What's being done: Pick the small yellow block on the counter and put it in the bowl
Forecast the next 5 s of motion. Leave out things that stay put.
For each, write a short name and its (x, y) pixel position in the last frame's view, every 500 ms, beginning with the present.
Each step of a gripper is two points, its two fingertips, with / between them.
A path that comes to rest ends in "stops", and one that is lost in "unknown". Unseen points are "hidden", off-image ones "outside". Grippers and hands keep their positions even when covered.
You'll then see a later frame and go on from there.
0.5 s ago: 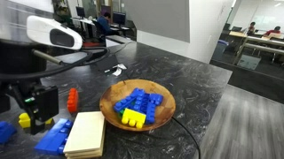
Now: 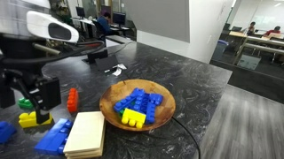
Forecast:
gripper: (43, 121)/(10, 108) (61, 98)/(32, 95) (62, 97)/(34, 94) (68, 85)/(44, 85) (68, 83)/(48, 83) (67, 83)/(47, 82) (64, 87)/(48, 84) (65, 86)/(49, 83) (59, 87)/(41, 86) (57, 81)/(36, 85) (60, 79)/(41, 84)

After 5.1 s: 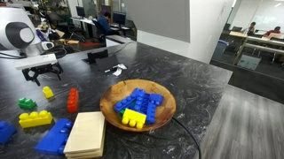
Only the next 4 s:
small yellow block: (48, 92) (48, 92) (48, 92) (49, 92) (57, 85) (81, 74) (99, 91) (104, 102) (107, 103)
gripper: (60, 80)/(41, 85) (57, 82)/(38, 88) (58, 86)/(39, 92) (55, 89)/(43, 93) (60, 85)/(53, 87) (84, 71)/(77, 73) (103, 91)/(97, 91) (106, 101)/(102, 99) (106, 105)/(105, 101)

